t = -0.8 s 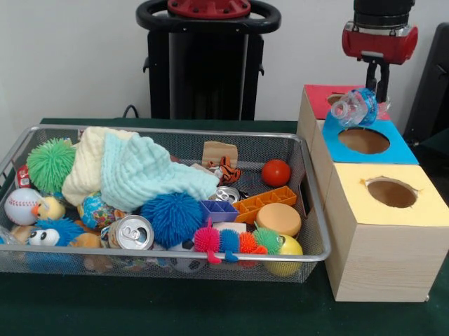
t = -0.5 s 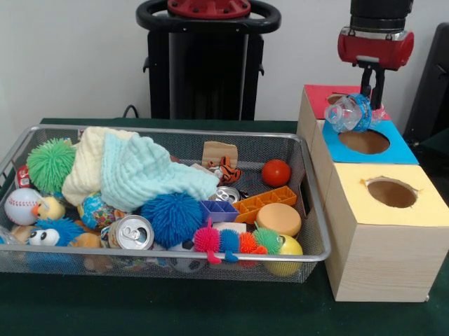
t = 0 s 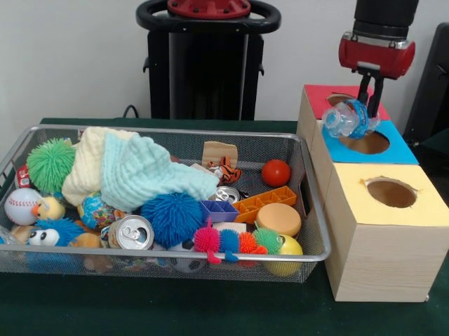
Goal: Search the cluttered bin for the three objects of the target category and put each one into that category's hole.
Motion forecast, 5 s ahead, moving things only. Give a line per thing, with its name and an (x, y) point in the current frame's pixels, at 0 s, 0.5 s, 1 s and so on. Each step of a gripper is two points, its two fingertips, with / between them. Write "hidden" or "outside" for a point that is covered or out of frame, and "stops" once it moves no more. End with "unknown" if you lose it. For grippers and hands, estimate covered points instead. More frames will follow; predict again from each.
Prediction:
clear plastic bottle with blue label: (351, 120) (354, 139) (354, 139) (354, 139) (356, 139) (360, 139) (363, 140) (362, 141) (361, 141) (361, 140) (361, 137)
gripper: (359, 113)/(359, 113) (361, 136)/(361, 136) (364, 141)/(364, 141) (364, 142)/(364, 142) (364, 142)/(364, 142) (372, 148)/(372, 148) (366, 155)/(366, 155) (365, 158)/(365, 158) (365, 157)/(365, 157) (364, 153)/(364, 153) (366, 152)/(361, 151)

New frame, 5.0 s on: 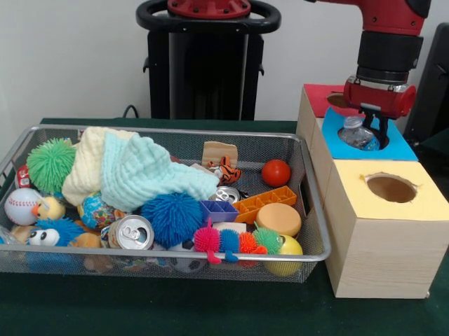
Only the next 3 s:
gripper: (366, 152)/(361, 151) (366, 150)/(361, 149) (373, 120)/(366, 119) (383, 110)/(361, 103) (351, 83)/(329, 75) (300, 62)/(277, 52) (244, 33)/(215, 28)

